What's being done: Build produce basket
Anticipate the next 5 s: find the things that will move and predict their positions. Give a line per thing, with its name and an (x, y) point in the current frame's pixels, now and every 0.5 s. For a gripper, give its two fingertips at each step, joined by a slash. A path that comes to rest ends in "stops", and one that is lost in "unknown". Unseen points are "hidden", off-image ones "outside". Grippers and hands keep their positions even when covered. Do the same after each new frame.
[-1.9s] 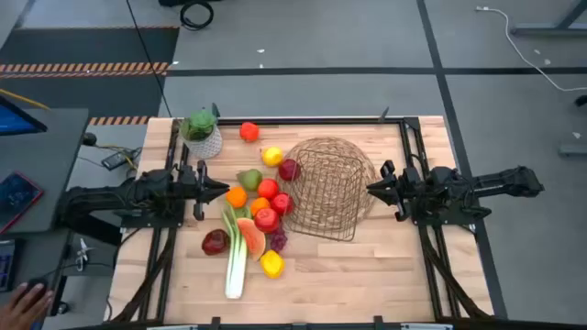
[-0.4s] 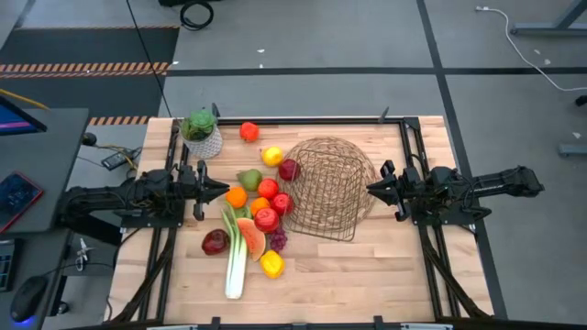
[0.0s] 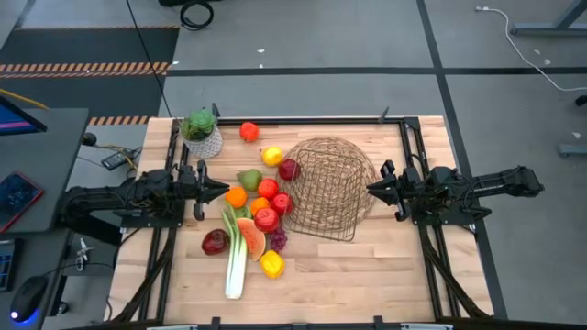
wire basket: (324, 194) (324, 194) (324, 194) (324, 194) (324, 194) (324, 194) (324, 194) (324, 194) (324, 192) (328, 181) (330, 176)
robot's left gripper: (230, 186)/(230, 189) (230, 186)/(230, 189) (230, 186)/(230, 189) (230, 186)/(229, 189) (222, 180)/(222, 183) (220, 168)/(220, 172) (211, 162)/(213, 165) stops
robot's right gripper: (367, 190)/(366, 187) (367, 190)/(366, 187) (367, 190)/(366, 187) (367, 190)/(366, 187) (373, 183)/(372, 179) (375, 144)/(375, 141) (328, 155)/(328, 153) (321, 168)/(322, 165) (326, 156)/(326, 154) (331, 144)/(332, 141) (324, 133)/(324, 131)

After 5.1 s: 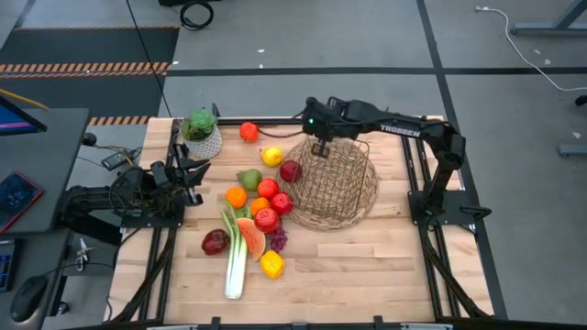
robot's left gripper: (209, 160)/(210, 164) (208, 160)/(209, 163) (209, 158)/(210, 162) (210, 154)/(211, 158) (215, 171)/(215, 175) (216, 181)/(216, 185) stops
robot's right gripper: (319, 129)/(320, 127) (286, 129)/(286, 126) (254, 141)/(254, 138) (249, 191)/(248, 186) (252, 221)/(249, 210) (256, 215)/(255, 208) (260, 216)/(259, 211) (261, 219)/(260, 214) (261, 217)/(261, 216) (262, 215)/(262, 215) (259, 209)/(259, 208)

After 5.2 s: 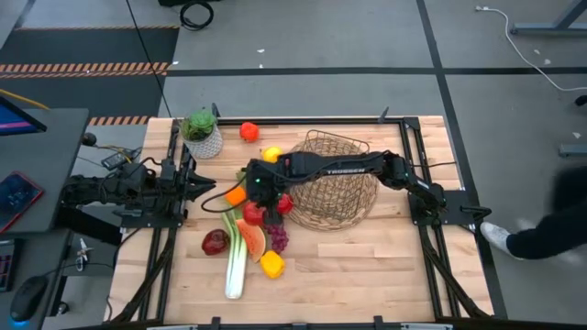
red pomegranate: (255, 213) (267, 214) (269, 220) stops
robot's right gripper: (258, 206)/(258, 206) (257, 201)/(257, 201) (270, 216)/(270, 213) (277, 229)/(277, 218) (277, 231)/(275, 222) (279, 229)/(277, 222) (276, 227)/(275, 220) (276, 224)/(275, 220) (275, 223)/(275, 222) (275, 218)/(275, 218) (273, 216)/(273, 216)

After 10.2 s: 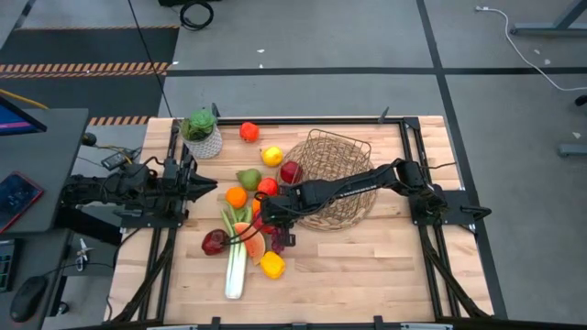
red pomegranate: (265, 220) (264, 220) (263, 220) (263, 220) (263, 220) (263, 220) (263, 220) (263, 217) (263, 210) (267, 199) (271, 192)
robot's left gripper: (218, 183)/(218, 186) (218, 183)/(218, 186) (218, 183)/(218, 186) (218, 183)/(218, 186) (218, 183)/(218, 186) (218, 183)/(218, 186) (218, 183)/(217, 186) (222, 187)/(221, 190) (229, 189)/(229, 194) stops
robot's right gripper: (276, 222)/(276, 221) (277, 228)/(277, 221) (276, 226)/(277, 219) (275, 222)/(276, 218) (276, 220)/(276, 219) (274, 224)/(276, 217) (274, 220)/(274, 218) (274, 217)/(274, 217) (276, 213)/(276, 213) (281, 196)/(281, 196) (286, 185)/(286, 185)

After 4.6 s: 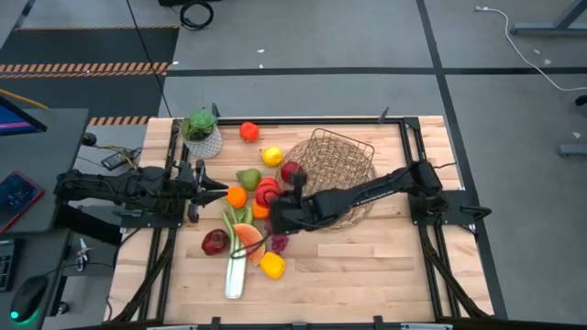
red pomegranate: (268, 196) (272, 191) (278, 188) (272, 200) (261, 217) (255, 230) (256, 242) (257, 239) (252, 225) stops
robot's left gripper: (229, 187)/(229, 193) (229, 186)/(228, 192) (226, 180)/(226, 186) (224, 176)/(224, 183) (224, 177)/(224, 183) (226, 179)/(226, 185) stops
robot's right gripper: (282, 194)/(282, 194) (288, 183)/(288, 183) (293, 180)/(293, 180) (285, 188)/(285, 187) (275, 216)/(275, 216) (268, 236)/(268, 236) (270, 251)/(270, 250) (272, 242)/(272, 242) (266, 230)/(266, 230) (265, 227)/(265, 227) (265, 225)/(265, 225)

